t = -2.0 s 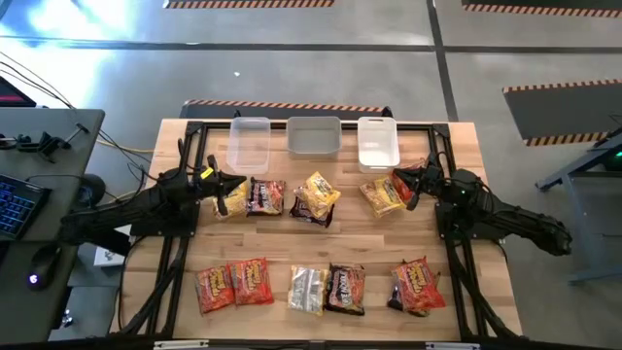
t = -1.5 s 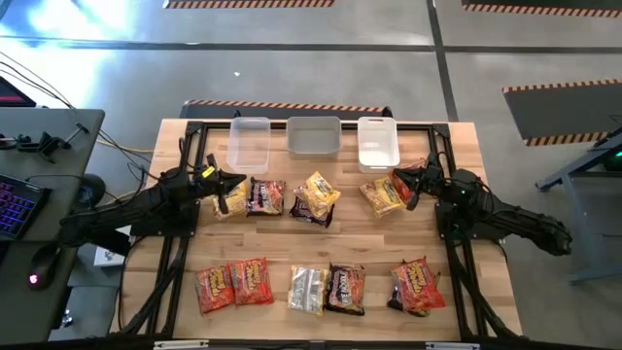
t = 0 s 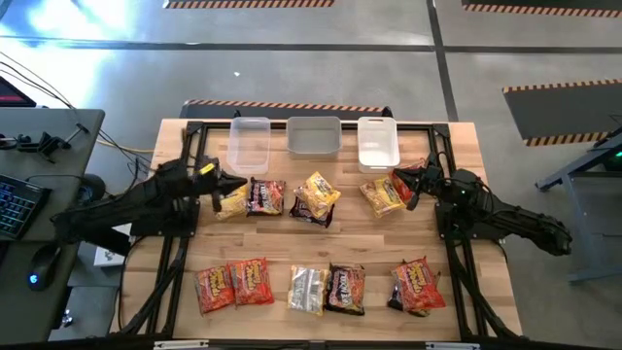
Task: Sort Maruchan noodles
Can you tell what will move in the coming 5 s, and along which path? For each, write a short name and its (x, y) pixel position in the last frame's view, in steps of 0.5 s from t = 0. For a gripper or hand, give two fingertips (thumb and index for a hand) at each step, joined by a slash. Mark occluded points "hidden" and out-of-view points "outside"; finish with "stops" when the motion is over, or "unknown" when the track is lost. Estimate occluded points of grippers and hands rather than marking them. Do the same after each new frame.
robot's left gripper: (248, 182)/(248, 182) (246, 204)/(246, 204) (220, 190)/(220, 193) (216, 192)/(218, 200) (220, 192)/(221, 200) (221, 189)/(222, 197) (222, 193)/(222, 195) (215, 195)/(215, 195) (221, 191)/(221, 191) (222, 188)/(222, 188) (211, 174)/(214, 182)

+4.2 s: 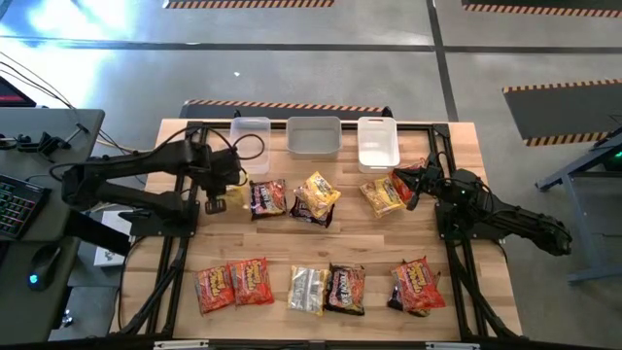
robot's left gripper: (224, 190)/(224, 190) (218, 185)/(219, 189) (207, 173)/(211, 181) (204, 177)/(208, 186) (202, 183)/(205, 191) (204, 189)/(204, 190) (205, 182)/(206, 182) (202, 182)/(207, 190) (206, 185)/(210, 191) (209, 187)/(209, 187) (212, 180)/(212, 180)

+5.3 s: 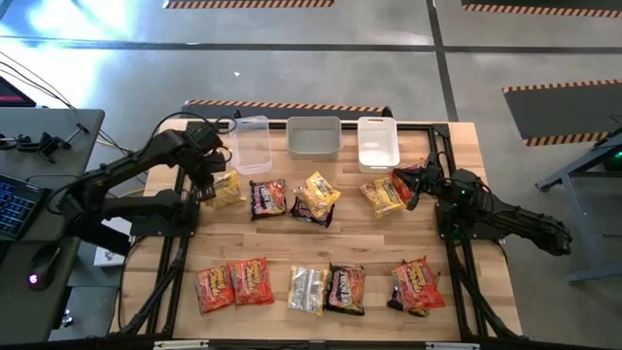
yellow noodle packet: (223, 191) (225, 192) (226, 193) (226, 193) (226, 193) (227, 194) (228, 194) (228, 194) (230, 196) stops
robot's left gripper: (211, 184)/(211, 184) (215, 188)/(215, 188) (216, 191)/(216, 191) (217, 192)/(217, 192) (217, 192)/(217, 192) (217, 193)/(217, 193) (217, 193)/(217, 193) (219, 193)/(219, 193) (222, 198)/(222, 198) stops
robot's right gripper: (394, 170)/(394, 170) (394, 170)/(394, 170) (394, 170)/(394, 170) (394, 171)/(394, 171) (387, 177)/(387, 177) (358, 184)/(358, 184) (304, 195)/(304, 195) (257, 205)/(257, 200) (244, 196)/(247, 185) (244, 195)/(245, 183) (247, 202)/(246, 190)

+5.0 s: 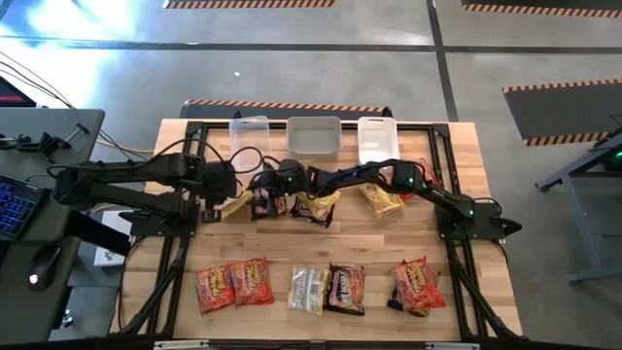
yellow noodle packet: (232, 198) (233, 196) (231, 196) (229, 193) (226, 182) (233, 154) (248, 119) (249, 121) (250, 119) (253, 121) (256, 122)
human hand: outside outside outside outside outside outside (199, 332)/(191, 319) (210, 313)/(201, 298) (211, 311)/(202, 297) (217, 307)/(208, 292) (223, 303)/(215, 288)
robot's left gripper: (225, 199)/(225, 199) (231, 198)/(232, 206) (232, 192)/(235, 207) (232, 194)/(233, 204) (226, 193)/(226, 194) (235, 162)/(235, 163) (248, 117)/(248, 118) (248, 117)/(248, 118) (249, 116)/(249, 117) (254, 117)/(254, 117) (256, 116)/(256, 121)
robot's right gripper: (247, 202)/(246, 190) (246, 198)/(246, 193) (246, 197)/(246, 194) (246, 197)/(246, 194) (246, 194)/(246, 190) (278, 197)/(278, 197) (321, 179)/(321, 179) (329, 172)/(329, 172) stops

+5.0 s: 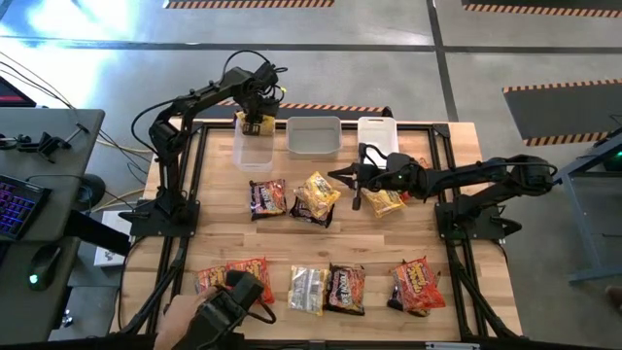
human hand: (223, 303)/(215, 288) (220, 303)/(212, 287) (218, 302)/(209, 287) (215, 304)/(207, 290) (213, 319)/(205, 305) (211, 333)/(203, 320) (208, 343)/(200, 331) (206, 334)/(197, 322) (203, 325)/(194, 313) (198, 316)/(189, 304) (192, 308)/(184, 296)
robot's left gripper: (256, 116)/(256, 121) (257, 115)/(256, 123) (254, 113)/(253, 120) (253, 102)/(253, 110) (258, 112)/(258, 117) (250, 144)/(250, 153) (249, 147)/(248, 157) (249, 151)/(249, 154) (254, 133)/(254, 133) (248, 110)/(248, 110) (242, 109)/(244, 113)

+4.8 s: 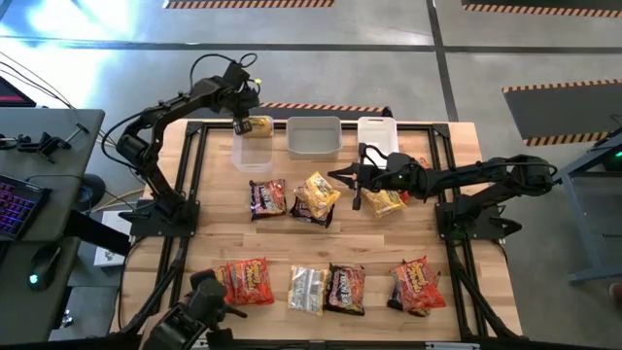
human hand: (192, 310)/(185, 298) (191, 305)/(183, 293) (195, 315)/(186, 302) (197, 324)/(188, 311) (201, 338)/(191, 328) outside outside outside outside outside outside
robot's left gripper: (244, 111)/(245, 114) (242, 104)/(243, 108) (249, 126)/(249, 127) (247, 122)/(247, 122) (267, 106)/(267, 106) (298, 117)/(298, 117) (298, 142)/(298, 142) (299, 159)/(299, 159) (302, 184)/(302, 184) (305, 195)/(305, 195) (306, 191)/(306, 191)
robot's right gripper: (328, 173)/(328, 173) (328, 173)/(328, 173) (328, 173)/(328, 173) (328, 175)/(328, 175) (326, 168)/(326, 168) (320, 170)/(320, 170) (320, 168)/(320, 168) (321, 178)/(321, 178) (320, 195)/(320, 195) (345, 201)/(345, 201) (348, 199)/(348, 199)

